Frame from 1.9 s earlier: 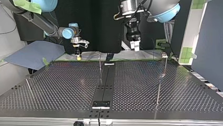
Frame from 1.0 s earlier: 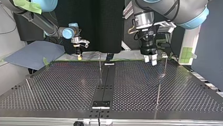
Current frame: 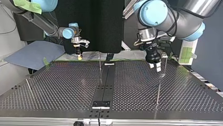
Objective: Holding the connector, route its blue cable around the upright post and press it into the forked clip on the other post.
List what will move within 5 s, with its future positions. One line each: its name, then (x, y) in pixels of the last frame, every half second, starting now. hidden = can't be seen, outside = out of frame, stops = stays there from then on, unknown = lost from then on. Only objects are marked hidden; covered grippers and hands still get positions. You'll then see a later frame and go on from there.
thin blue cable with connector: (134, 62) (135, 62) (136, 63) (137, 64) (138, 66) (138, 67) (138, 69) (137, 70) (138, 71) stops
robot's left gripper: (156, 68) (159, 73) (164, 76) (178, 86) (178, 98) (187, 106) (178, 101) (177, 100) (178, 97) (172, 95) (168, 91)

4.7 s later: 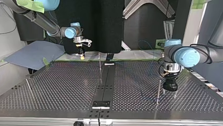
robot's left gripper: (171, 95) (165, 88) (158, 82) (155, 75) (153, 68) (153, 62) (148, 51) (141, 40) (139, 28) (133, 28) (125, 25)

